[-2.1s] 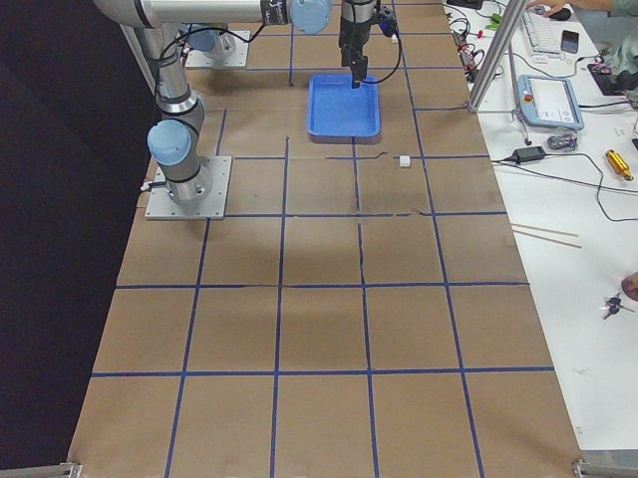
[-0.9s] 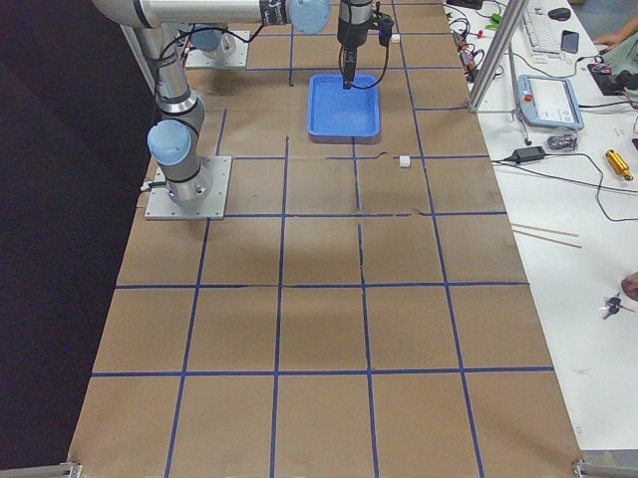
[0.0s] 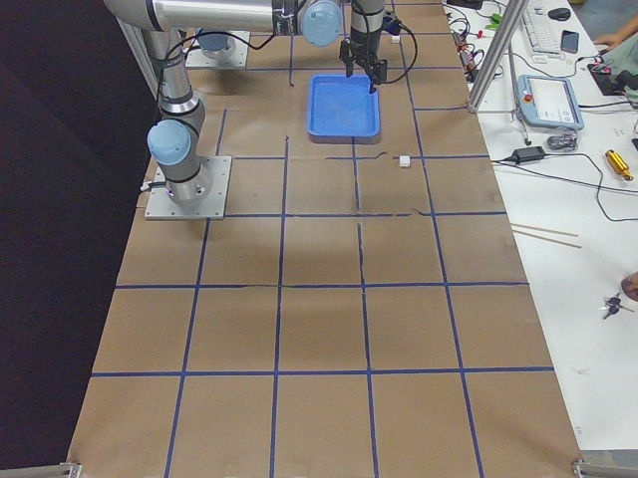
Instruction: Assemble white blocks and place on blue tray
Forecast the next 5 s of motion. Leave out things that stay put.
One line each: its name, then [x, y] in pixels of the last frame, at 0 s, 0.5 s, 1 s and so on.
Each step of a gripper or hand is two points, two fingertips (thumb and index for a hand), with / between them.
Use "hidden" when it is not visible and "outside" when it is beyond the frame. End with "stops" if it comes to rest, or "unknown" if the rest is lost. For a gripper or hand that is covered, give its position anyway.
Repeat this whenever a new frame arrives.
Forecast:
white block: [396, 39] [396, 39] [396, 39] [396, 39] [396, 39] [396, 36] [397, 32] [395, 35] [381, 48] [363, 65] [353, 78]
robot's left gripper: outside [394, 2]/[375, 9] [401, 17]/[381, 21] [406, 28]/[386, 30] [407, 34]/[387, 35] [404, 39]/[387, 39] [399, 36]/[392, 36] [398, 35]/[390, 35] [382, 53]/[374, 53] [362, 67]/[354, 66] [352, 84]/[343, 84]
robot's right gripper: [351, 78]/[372, 93] [353, 99]/[384, 104] [372, 120]/[402, 117] [390, 140]/[418, 135] [394, 151]/[420, 148] [394, 157]/[419, 155] [393, 159]/[418, 159] [393, 163]/[417, 163] [392, 163]/[417, 164] [395, 164]/[415, 164] [398, 164]/[412, 164]

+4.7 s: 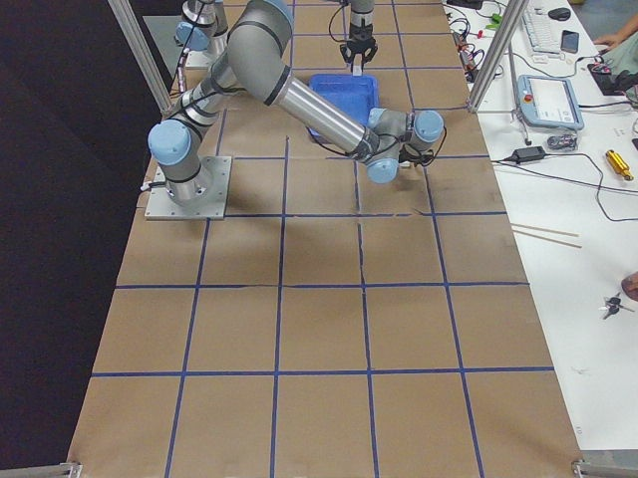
white block: [405, 161] [406, 161] [407, 161] [407, 157] [404, 142] [400, 127] [387, 119] [375, 111] [365, 108] [357, 108] [349, 108]
white block: [357, 70] [352, 82] [347, 95] [343, 105] hidden hidden hidden hidden hidden hidden hidden
robot's left gripper: [360, 72]/[351, 72] [348, 89]/[339, 89] [345, 104]/[336, 105] [346, 105]/[338, 106] [343, 103]/[334, 104] [338, 102]/[330, 103] [341, 102]/[330, 103] [350, 87]/[328, 90] [350, 51]/[328, 56] [347, 19]/[326, 26] outside/[331, 3]
robot's right gripper: [396, 164]/[414, 164] [399, 164]/[410, 164] [401, 164]/[410, 164] [405, 162]/[415, 161] [408, 145]/[419, 144] [391, 128]/[402, 128] [377, 116]/[387, 116] [369, 115]/[379, 115] [359, 111]/[369, 111] [349, 106]/[358, 106] [341, 110]/[350, 110]

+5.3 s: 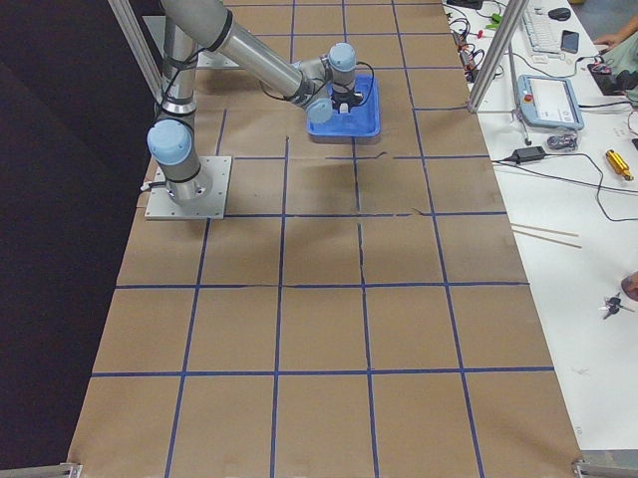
robot's right gripper: [339, 112]/[348, 111] [339, 115]/[348, 115] [337, 113]/[346, 113] [336, 113]/[345, 113] [335, 112]/[344, 112] [334, 111]/[343, 111] [334, 111]/[342, 111] [333, 111]/[342, 111] [332, 111]/[341, 111] [328, 110]/[346, 110] [327, 107]/[350, 108]

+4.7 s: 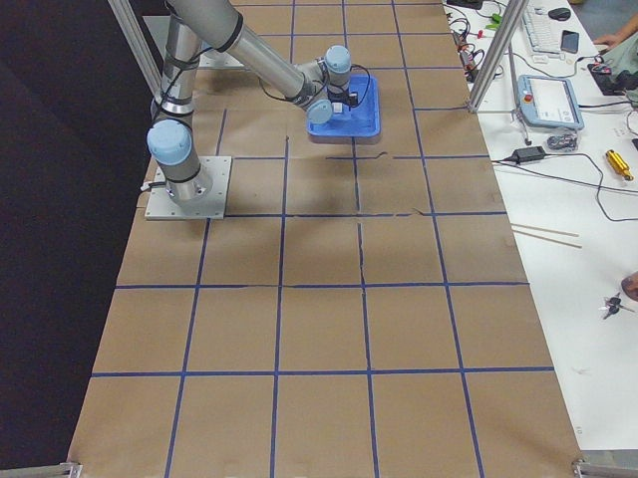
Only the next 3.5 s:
human hand: [600, 52]/[592, 42] [601, 51]/[592, 41] [601, 51]/[592, 41] outside outside outside outside [607, 62]/[599, 59]
robot's right gripper: [326, 109]/[348, 109] [328, 107]/[350, 107] [331, 101]/[354, 101] [339, 91]/[363, 94] [353, 92]/[377, 101] [358, 92]/[372, 110] [361, 78]/[364, 98] [360, 73]/[360, 93]

